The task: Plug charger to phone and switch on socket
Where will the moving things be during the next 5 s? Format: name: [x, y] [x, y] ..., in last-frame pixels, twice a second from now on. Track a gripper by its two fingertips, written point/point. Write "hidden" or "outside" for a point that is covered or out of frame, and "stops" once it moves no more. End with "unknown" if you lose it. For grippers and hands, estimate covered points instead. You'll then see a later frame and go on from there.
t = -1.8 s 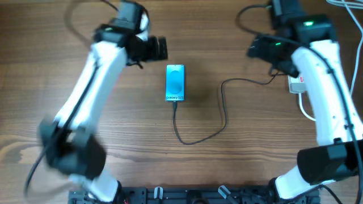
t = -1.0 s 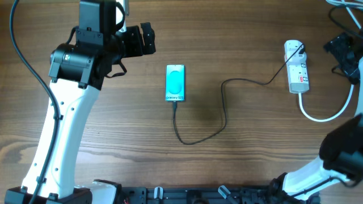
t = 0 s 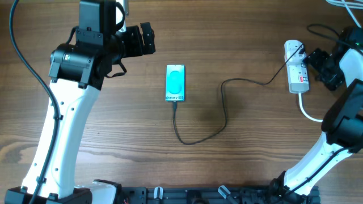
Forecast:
robot's right gripper: [307, 65]/[326, 83] [306, 65]/[325, 83] [305, 65]/[324, 82] [304, 65]/[323, 82] [304, 65]/[323, 82] [304, 65]/[322, 82] [300, 67]/[319, 85] [327, 54]/[347, 79] [283, 76]/[312, 92] [275, 115]/[299, 133] [275, 114]/[299, 133]

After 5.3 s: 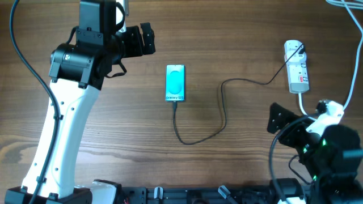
robot's left gripper: [120, 38]/[153, 34] [120, 38]/[153, 34] [120, 38]/[153, 34] [120, 38]/[153, 34] [120, 38]/[153, 34] [120, 38]/[153, 34] [120, 38]/[153, 34] [117, 52]/[150, 48] [106, 72]/[138, 73] [111, 93]/[140, 100] [101, 103]/[131, 107]
robot's right gripper: [272, 104]/[300, 114] [257, 106]/[288, 102] [255, 105]/[286, 99] [259, 105]/[290, 102] [262, 104]/[294, 103] stops

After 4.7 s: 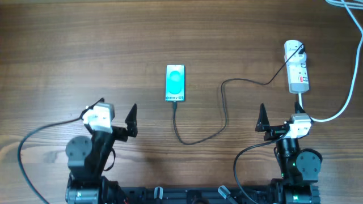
robot's left gripper: [104, 100]/[134, 105] [100, 102]/[130, 106] [98, 102]/[129, 106] [98, 108]/[127, 108] [96, 108]/[126, 108] stops

